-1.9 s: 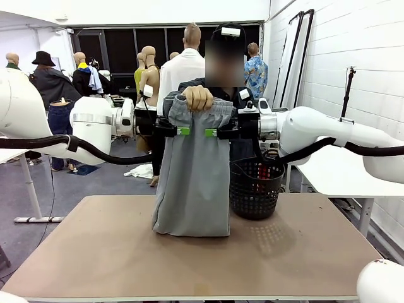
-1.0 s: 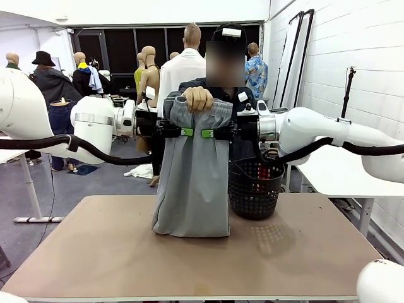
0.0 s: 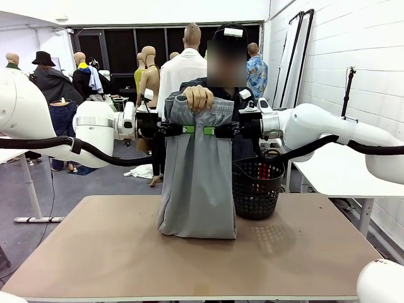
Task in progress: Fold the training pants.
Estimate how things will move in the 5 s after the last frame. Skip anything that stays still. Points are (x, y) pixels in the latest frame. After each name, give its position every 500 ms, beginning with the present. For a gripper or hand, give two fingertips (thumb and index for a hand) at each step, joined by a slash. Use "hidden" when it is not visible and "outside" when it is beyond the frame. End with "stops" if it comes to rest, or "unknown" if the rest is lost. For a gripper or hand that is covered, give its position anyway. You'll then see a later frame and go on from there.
black perforated basket: (256, 187) (256, 187) (256, 187) (256, 187) (256, 187) (256, 187) (256, 187) (256, 187) (256, 187) (255, 187) (261, 180)
hand on the left: (210, 101)/(208, 109) (218, 99)/(210, 104) (223, 96)/(212, 101) (215, 93)/(209, 99) outside outside outside outside outside outside outside
robot's left gripper: (195, 129)/(194, 129) (194, 130)/(194, 129) (194, 130)/(194, 129) (194, 130)/(194, 129) (194, 130)/(194, 129) (194, 130)/(194, 129) (194, 130)/(194, 129) (194, 130)/(194, 129) (194, 130)/(194, 129) (194, 132)/(194, 132) (192, 144)/(192, 143)
robot's right gripper: (204, 130)/(204, 130) (204, 131)/(204, 131) (204, 131)/(204, 131) (204, 131)/(204, 131) (204, 131)/(204, 131) (204, 131)/(204, 131) (204, 131)/(204, 131) (204, 131)/(204, 131) (204, 131)/(204, 131) (203, 133)/(203, 134) (200, 144)/(201, 144)

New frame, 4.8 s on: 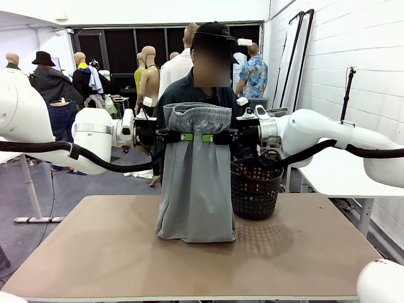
gray training pants: (197, 174) (196, 171) (195, 169) (194, 163) (194, 151) (194, 149) (194, 161) (194, 174) (195, 180) (195, 187) (195, 195)
black perforated basket: (254, 187) (272, 168) (290, 149) (311, 135) (318, 143) (321, 148) stops
robot's left gripper: (192, 138)/(192, 138) (191, 151)/(191, 151) (189, 146)/(189, 146) (187, 121)/(187, 121) (187, 105)/(186, 104) (190, 118)/(189, 117) (190, 130)/(190, 129) (188, 143)/(188, 143) (187, 162)/(187, 162) (187, 163)/(187, 163) (187, 172)/(187, 172)
robot's right gripper: (202, 139)/(202, 139) (200, 152)/(200, 153) (201, 148)/(201, 148) (201, 122)/(201, 122) (199, 104)/(199, 105) (198, 117)/(198, 118) (198, 131)/(198, 132) (198, 146)/(198, 146) (198, 163)/(198, 163) (198, 163)/(198, 163) (199, 173)/(199, 173)

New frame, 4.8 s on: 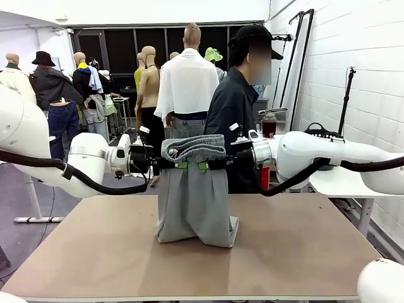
gray training pants: (195, 191) (195, 201) (194, 212) (194, 221) (194, 223) (195, 223) (196, 225) (196, 229) stops
robot's left gripper: (187, 165)/(187, 165) (186, 182)/(186, 183) (185, 198)/(185, 199) (183, 208)/(184, 209) (184, 210)/(185, 211) (186, 206)/(186, 208) (188, 207)/(188, 209) (189, 211)/(189, 213) (190, 211)/(190, 212) (192, 210)/(192, 211) (193, 213)/(192, 214)
robot's right gripper: (198, 166)/(198, 166) (199, 185)/(199, 185) (200, 196)/(200, 196) (201, 209)/(200, 209) (200, 212)/(200, 211) (201, 209)/(201, 208) (203, 210)/(202, 209) (203, 213)/(203, 212) stops

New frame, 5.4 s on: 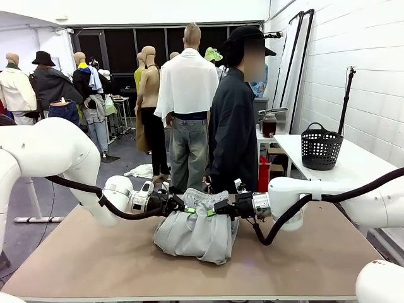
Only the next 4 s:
robot's left gripper: (195, 213)/(195, 214) (194, 215)/(194, 216) (192, 214)/(192, 216) (192, 218)/(192, 219) (192, 217)/(191, 220) (184, 210)/(181, 222) (169, 207)/(165, 226) (164, 209)/(160, 227) (164, 210)/(160, 228)
robot's right gripper: (207, 215)/(207, 214) (207, 216)/(207, 215) (206, 216)/(205, 215) (206, 218)/(205, 217) (208, 219)/(206, 216) (220, 220)/(215, 210) (233, 222)/(226, 209) stops

